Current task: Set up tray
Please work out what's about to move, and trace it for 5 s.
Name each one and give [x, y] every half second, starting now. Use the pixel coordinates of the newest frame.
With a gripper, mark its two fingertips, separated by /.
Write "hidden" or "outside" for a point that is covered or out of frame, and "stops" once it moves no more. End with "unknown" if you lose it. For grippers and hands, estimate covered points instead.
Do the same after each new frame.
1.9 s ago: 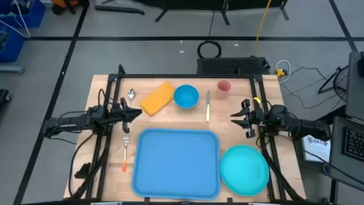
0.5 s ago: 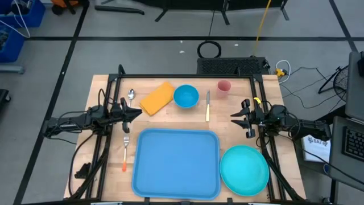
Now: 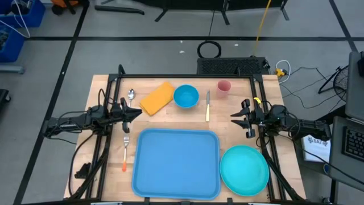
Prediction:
robot's right gripper: [230, 123]/[229, 119] [230, 123]/[229, 119] [230, 123]/[229, 119] [231, 103]/[233, 100] [239, 93]/[241, 91] [239, 93]/[241, 91] [239, 93]/[241, 91] [239, 93]/[241, 91] [237, 94]/[240, 93] [229, 107]/[230, 105] [226, 116]/[227, 112]

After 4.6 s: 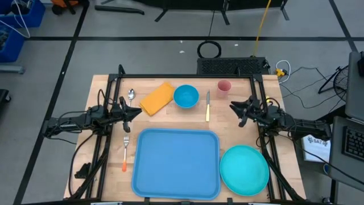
pink cup: [224, 88] [224, 88] [224, 88] [224, 88] hidden hidden hidden [213, 95] [209, 120] [209, 134] [209, 137]
robot's right gripper: [229, 108]/[230, 105] [227, 111]/[228, 107] [224, 88]/[226, 85] [220, 86]/[223, 82] [218, 94]/[222, 88] [219, 93]/[223, 87] [220, 90]/[220, 90] [216, 93]/[216, 93] [211, 127]/[211, 127] [210, 140]/[210, 140] [210, 144]/[210, 144]

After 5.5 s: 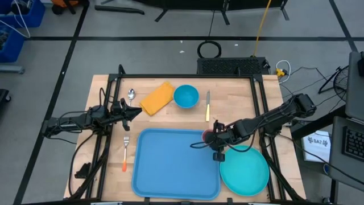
teal plate: [245, 170] [245, 170] [245, 170] [245, 170] [244, 171] [244, 176] [246, 177] [246, 177] [246, 177] [245, 177] [238, 174]
blue tray: [176, 164] [176, 164] [176, 164] [176, 164] [176, 164] [176, 164] [176, 164] [176, 164] [176, 164] [176, 164] [169, 162]
robot's right gripper: [210, 147]/[210, 145] [208, 146]/[208, 141] [227, 138]/[228, 133] [244, 144]/[246, 140] [244, 148]/[246, 145] [243, 151]/[245, 147] [241, 151]/[243, 148] [240, 154]/[242, 151] [242, 153]/[244, 149] [242, 155]/[244, 152] [239, 149]/[239, 149]

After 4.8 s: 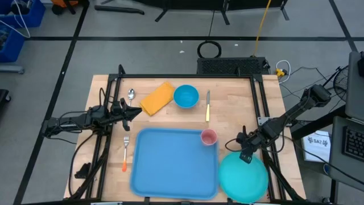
pink cup: [209, 137] [195, 137] stops
teal plate: [243, 177] [230, 170] [216, 173] [202, 175] [191, 173] [180, 170] [171, 168] [167, 167] [167, 159] [167, 154] [164, 157]
blue tray: [175, 163] [160, 161] stops
robot's right gripper: [242, 152]/[242, 152] [239, 149]/[239, 149] [223, 145]/[223, 145] [200, 148]/[200, 148] [178, 146]/[178, 146] [170, 149]/[170, 149] [169, 143]/[169, 143] [165, 144]/[164, 142] [162, 140]/[161, 134] [172, 142]/[170, 136] [195, 132]/[195, 128]

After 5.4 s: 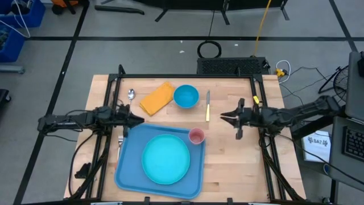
pink cup: [196, 137] [196, 137] [198, 137] [204, 139] [212, 140] [218, 143] [220, 143] [223, 143] stops
teal plate: [166, 159] [166, 158] [168, 158] [173, 159] [179, 159] [185, 161] [187, 162] [190, 162] stops
blue tray: [160, 161] [160, 161] [163, 161] [168, 162] [174, 162] [180, 164] [182, 164] stops
robot's left gripper: [144, 121]/[144, 122] [139, 134]/[139, 134] [134, 142]/[134, 142] [142, 138]/[142, 138] [152, 138]/[152, 138] [159, 142]/[159, 142] [165, 139]/[165, 139] [172, 137]/[172, 137] [170, 95]/[170, 96] [173, 90]/[175, 92] [169, 92]/[173, 95]
robot's right gripper: [221, 117]/[221, 115] [222, 116]/[222, 114] [222, 115]/[222, 113] [222, 115]/[222, 113] [222, 115]/[222, 113] [221, 116]/[222, 114] [221, 116]/[222, 114] [219, 114]/[220, 112] [217, 108]/[217, 106] stops

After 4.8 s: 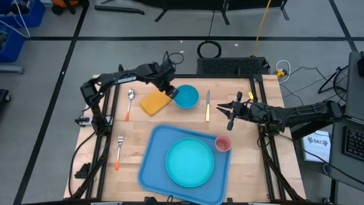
blue bowl: [186, 96] [186, 96] [185, 96] [181, 108] [175, 128] [179, 154] [180, 155] [183, 159] [185, 161] [186, 159] [185, 158]
robot's left gripper: [169, 91]/[172, 93] [170, 92]/[174, 94] [173, 97]/[176, 99] [179, 95]/[179, 95] [175, 118]/[175, 118] [179, 142]/[179, 142] [180, 143]/[180, 143] [183, 146]/[183, 146] [185, 151]/[185, 151] [187, 146]/[187, 146] [185, 146]/[185, 146]

